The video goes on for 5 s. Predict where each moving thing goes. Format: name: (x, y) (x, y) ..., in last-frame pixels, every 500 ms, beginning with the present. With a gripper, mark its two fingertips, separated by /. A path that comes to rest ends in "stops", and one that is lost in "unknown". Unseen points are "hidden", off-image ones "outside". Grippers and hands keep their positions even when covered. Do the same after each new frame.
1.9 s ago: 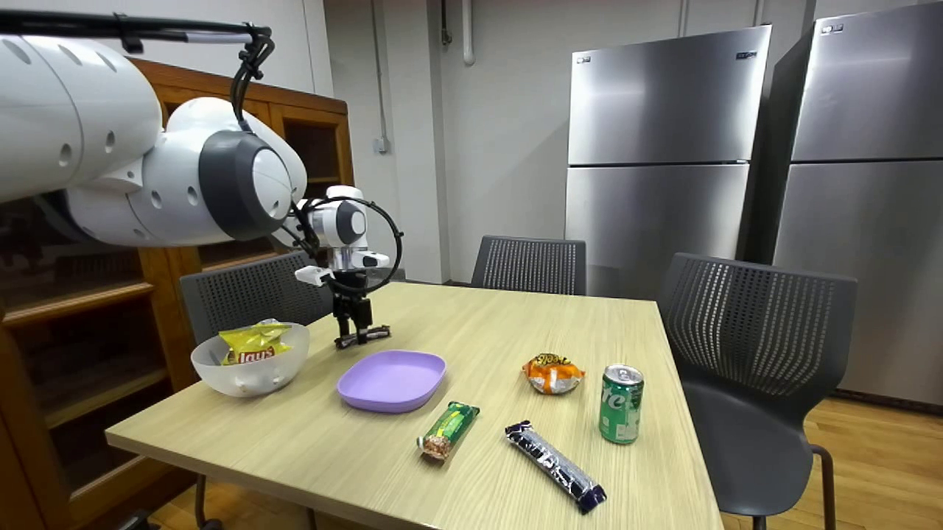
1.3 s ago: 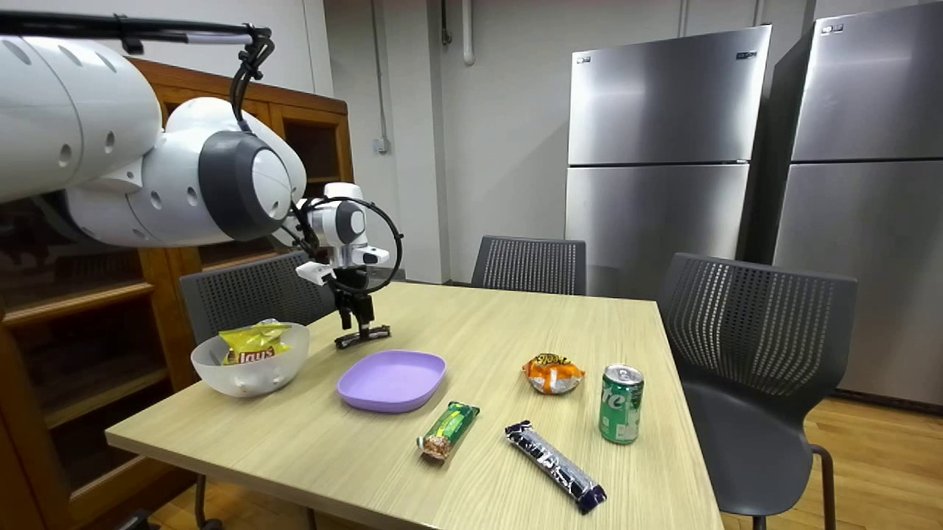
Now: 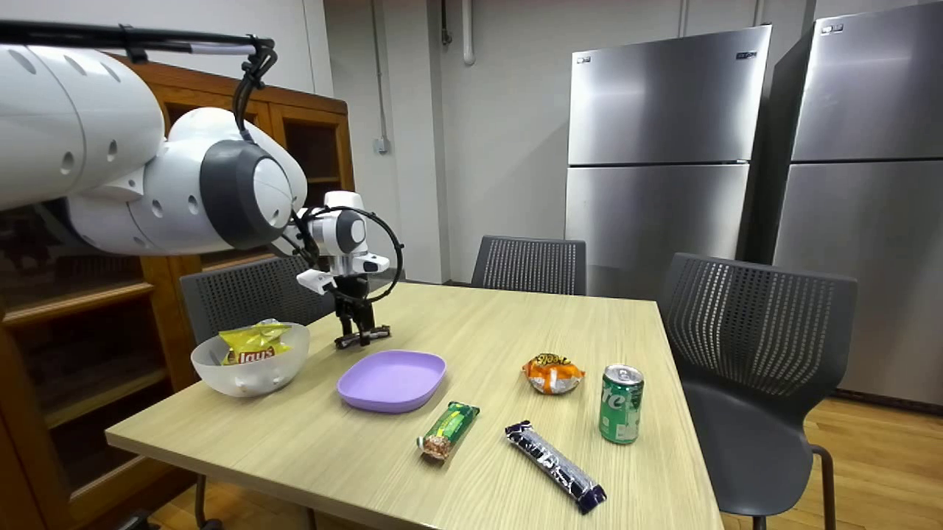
dark brown candy bar: (362, 337) (362, 337) (364, 329) (367, 320) (369, 302) (370, 287) (369, 284) (367, 284) (371, 292) (367, 307) (362, 328)
gripper: (367, 344)/(349, 336) (364, 347)/(352, 341) (360, 344)/(357, 342) (362, 330)/(358, 329) (365, 310)/(361, 308) (367, 296)/(363, 294) (368, 289)/(363, 287) (365, 292)/(360, 290) (366, 302)/(360, 300) (362, 317)/(357, 316) (356, 339)/(351, 338)

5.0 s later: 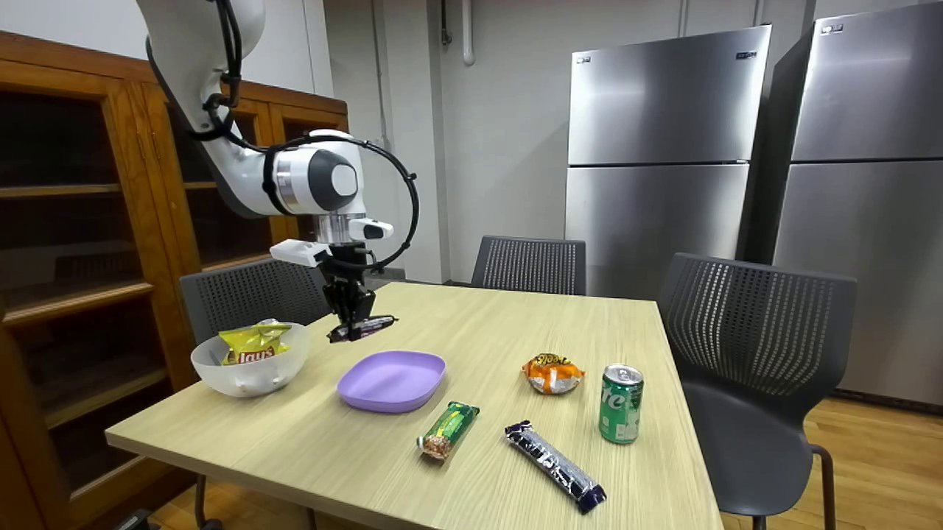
dark brown candy bar: (362, 328) (363, 341) (372, 351) (375, 365) (374, 372) stops
gripper: (356, 339)/(351, 338) (357, 351)/(351, 350) (369, 362)/(363, 361) (372, 371)/(364, 370) (383, 360)/(358, 356) (398, 346)/(366, 341) (407, 350)/(371, 345) (407, 352)/(371, 347) (407, 353)/(371, 348) (418, 358)/(382, 352) (438, 372)/(399, 364)

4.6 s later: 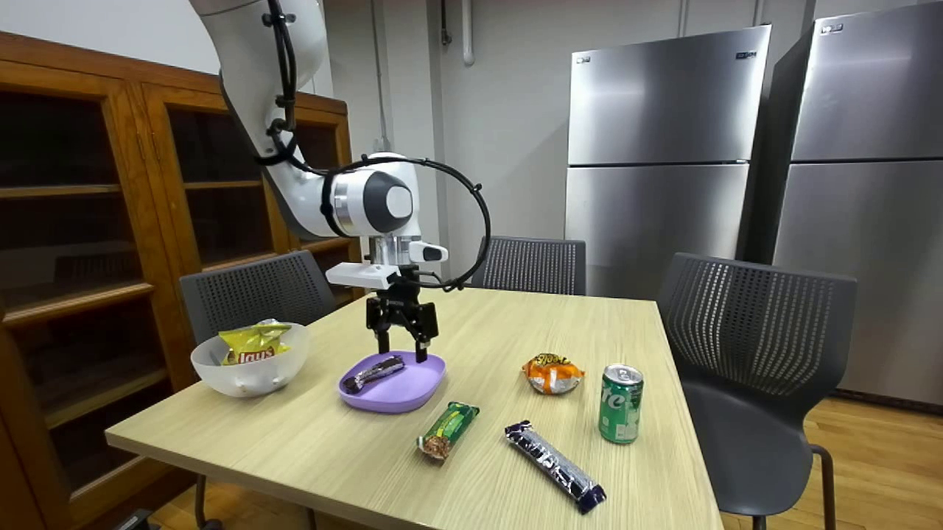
green granola bar: (448, 430) (448, 430) (448, 430) (448, 430) (448, 430) (448, 430) (448, 430) (448, 430) (446, 416) (442, 397) (428, 383)
gripper: (422, 361)/(385, 354) (443, 374)/(404, 365) (457, 383)/(413, 373) (456, 397)/(408, 386) (463, 408)/(413, 397) (465, 417)/(415, 405) (475, 433)/(424, 421) (468, 437)/(438, 429) (463, 423)/(443, 419) (459, 405)/(439, 401) (454, 374)/(435, 371)

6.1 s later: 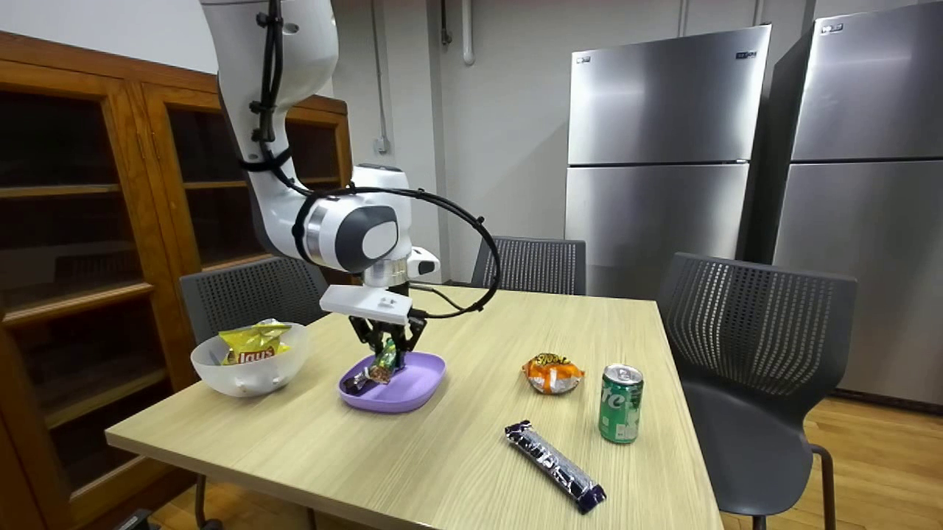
green granola bar: (386, 359) (381, 373) (390, 381) stops
gripper: (400, 364)/(382, 361) (395, 378)/(378, 374) (404, 372)/(377, 365) (436, 357)/(397, 345) (468, 356)/(430, 342) (494, 361)/(456, 344) (515, 378)/(472, 362) (532, 398)/(480, 383) (534, 402)/(481, 387) (549, 400)/(494, 397) (556, 417)/(498, 424)

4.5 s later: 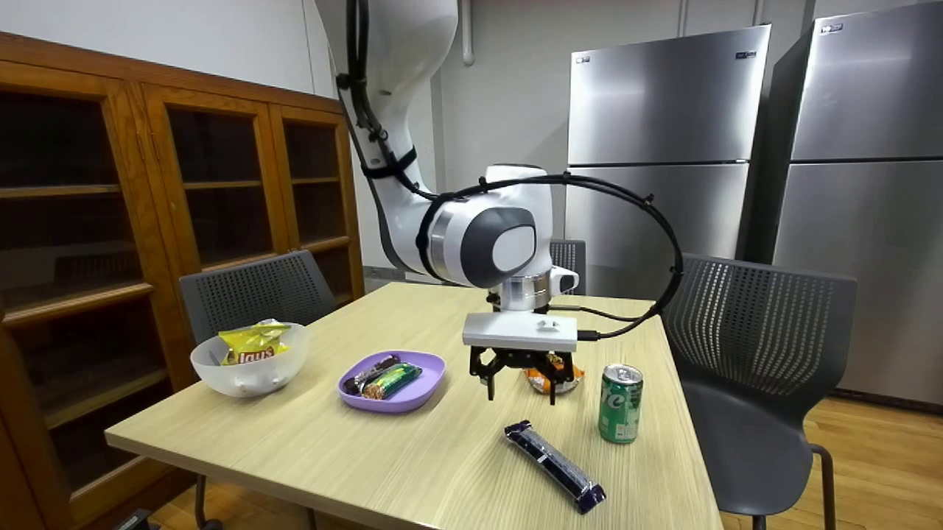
silver and navy snack bar: (556, 465) (556, 465) (556, 465) (556, 465) (553, 465) (547, 462) (538, 444) (504, 412) (466, 390) (431, 374) (412, 365)
gripper: (550, 401)/(494, 399) (557, 418)/(499, 425) (560, 431)/(503, 445) (559, 449)/(501, 463) (557, 448)/(513, 461) (546, 452)/(525, 458) (539, 433)/(519, 438) (508, 400)/(489, 404) (464, 379)/(446, 381) (437, 365)/(419, 366) (424, 358)/(407, 357)

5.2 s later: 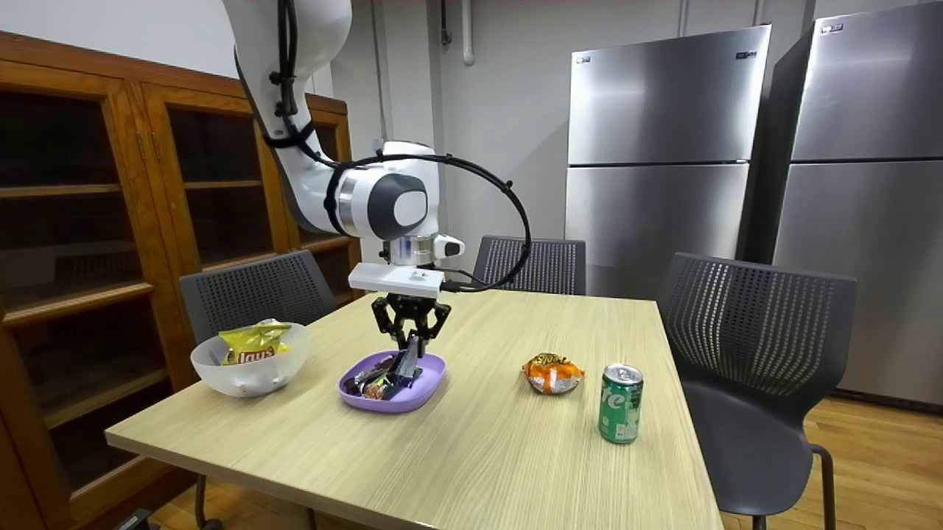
silver and navy snack bar: (405, 362) (409, 371) (414, 379) stops
gripper: (421, 355)/(404, 354) (420, 364)/(404, 361) (430, 372)/(408, 367) (450, 356)/(410, 346) (482, 345)/(442, 333) (520, 345)/(479, 332) (549, 351)/(511, 335) (558, 360)/(524, 343) (558, 363)/(526, 346) (551, 367)/(533, 357) (543, 362)/(542, 362)

